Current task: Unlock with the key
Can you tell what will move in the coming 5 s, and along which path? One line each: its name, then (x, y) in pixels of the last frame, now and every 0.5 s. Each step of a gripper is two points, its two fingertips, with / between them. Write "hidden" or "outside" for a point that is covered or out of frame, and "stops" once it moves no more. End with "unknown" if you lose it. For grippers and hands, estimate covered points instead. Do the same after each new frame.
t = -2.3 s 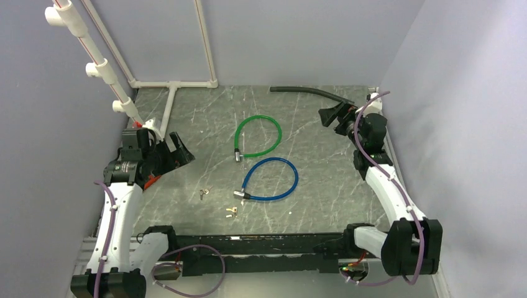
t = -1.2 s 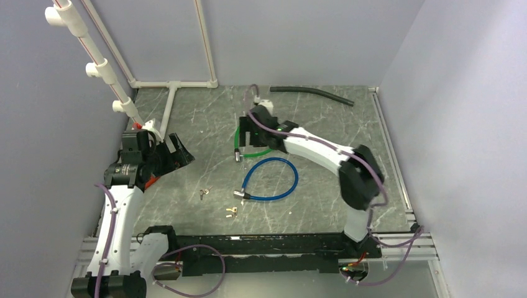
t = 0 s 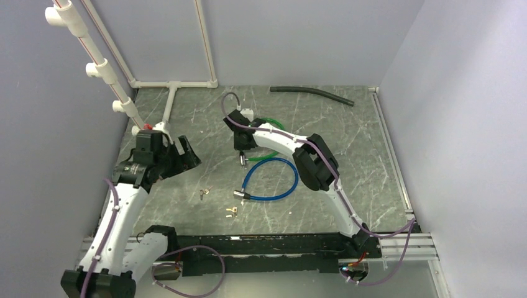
green cable lock: (263, 141) (276, 140) (279, 143) stops
small bunch of keys: (203, 193) (203, 193) (203, 193) (204, 193) (205, 192) (206, 186) (207, 181) (207, 174) stops
robot's left gripper: (179, 170)/(200, 161) (193, 185)/(211, 179) (196, 187)/(206, 183) (195, 190)/(203, 185) (200, 191)/(204, 188) (203, 187)/(203, 187) (203, 177)/(203, 177) (206, 167)/(206, 167) stops
robot's right gripper: (241, 148)/(242, 148) (255, 145)/(256, 145) (254, 148)/(264, 150) (256, 145)/(270, 145) (255, 151)/(268, 151) (242, 168)/(253, 167) (217, 179)/(224, 176) (214, 182)/(217, 176) (210, 180)/(213, 172) (210, 180)/(212, 175) (209, 180)/(210, 176)

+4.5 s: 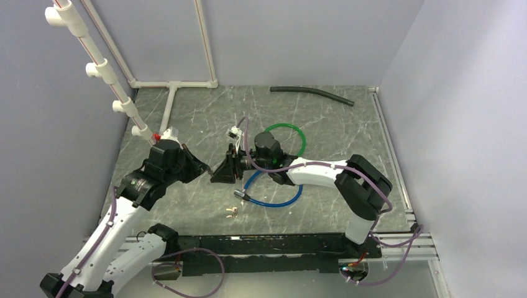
small bunch of keys: (210, 173) (210, 174) (210, 176) (210, 177) (238, 196) (248, 206) (248, 205) (247, 205) (242, 200) stops
robot's left gripper: (208, 167)/(208, 167) (207, 166)/(207, 166) (206, 165)/(206, 165) (193, 174)/(211, 163) (215, 170)/(223, 172) (237, 180)/(239, 183) (246, 192)/(247, 195) (248, 196)/(248, 196) (242, 190)/(242, 190) (233, 180)/(233, 180) (233, 179)/(233, 179)
robot's right gripper: (210, 180)/(212, 175) (209, 180)/(210, 176) (206, 173)/(207, 172) (210, 177)/(210, 176) (242, 194)/(242, 194) (248, 204)/(248, 204) (248, 203)/(248, 203) (248, 204)/(248, 204) (243, 201)/(242, 195) (238, 194)/(238, 187) (237, 188)/(237, 187)

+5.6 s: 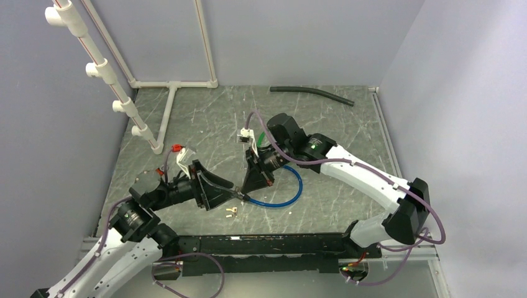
robot's left gripper: (233, 184)/(237, 192) (245, 187)/(247, 191) (244, 189)/(244, 192) (244, 190)/(244, 190) (242, 187)/(245, 197) (244, 190)/(247, 196) (245, 192)/(245, 194) (242, 192)/(243, 194) (236, 188)/(238, 190) (234, 188)/(238, 192) (232, 196)/(238, 202)

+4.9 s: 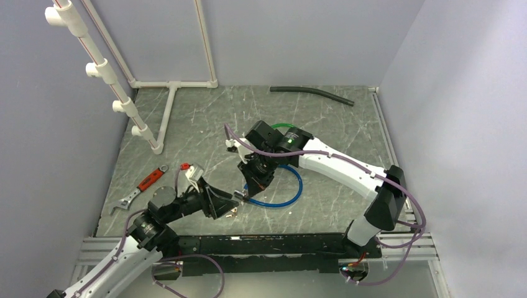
small bunch of keys: (245, 200) (245, 206) (246, 207) (245, 208) (244, 208) (243, 206) (236, 201) (224, 195) (213, 189) (214, 189) (223, 183)
robot's left gripper: (232, 195)/(238, 202) (240, 196)/(243, 203) (245, 198)/(246, 204) (245, 200)/(245, 204) (244, 201)/(244, 204) (243, 203)/(243, 203) (231, 192)/(231, 192) (211, 184)/(211, 184) (209, 184)/(209, 184) (211, 185)/(211, 185) (221, 181)/(221, 181)
robot's right gripper: (250, 195)/(250, 195) (250, 204)/(250, 204) (249, 205)/(249, 205) (248, 206)/(249, 205) (248, 205)/(248, 205) (244, 209)/(250, 199) (268, 146)/(287, 141) (257, 153)/(272, 154) (252, 153)/(260, 154) (256, 154)/(258, 154) (264, 142)/(265, 143)

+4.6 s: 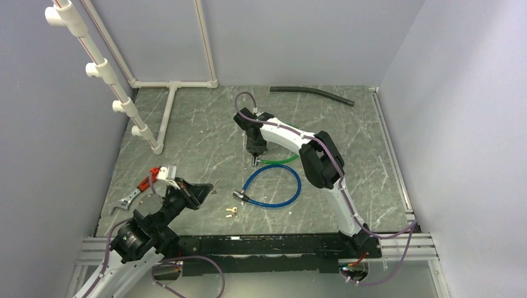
green cable lock: (278, 143) (290, 138) (282, 145) (276, 147) stops
small bunch of keys: (214, 189) (226, 182) (235, 171) (239, 166) (243, 163) (245, 161) (245, 161) (245, 161) stops
robot's left gripper: (212, 184)/(212, 184) (223, 179)/(223, 179) (232, 168)/(232, 168) (237, 163)/(237, 163) (240, 160)/(240, 160) (240, 158)/(240, 158) (240, 158)/(240, 158) (241, 156)/(241, 156) (241, 156)/(241, 156) (243, 155)/(243, 155) (244, 152)/(244, 152)
robot's right gripper: (257, 154)/(258, 154) (266, 140)/(267, 141) (260, 140)/(262, 141) (255, 140)/(256, 141) (253, 141)/(254, 143) (254, 141)/(256, 143) (253, 139)/(255, 140) stops

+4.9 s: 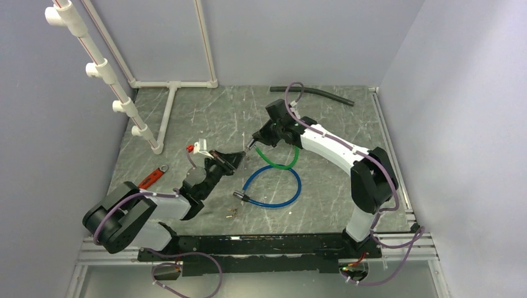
robot's left gripper: (244, 152)/(244, 152) (244, 151)/(244, 151) (243, 151)/(243, 151) (243, 152)/(243, 152) (241, 151)/(241, 151) (245, 152)/(245, 152) (255, 159)/(255, 159) (255, 157)/(259, 162) (244, 155)/(260, 173) (218, 144)/(239, 149) (239, 157)/(251, 160)

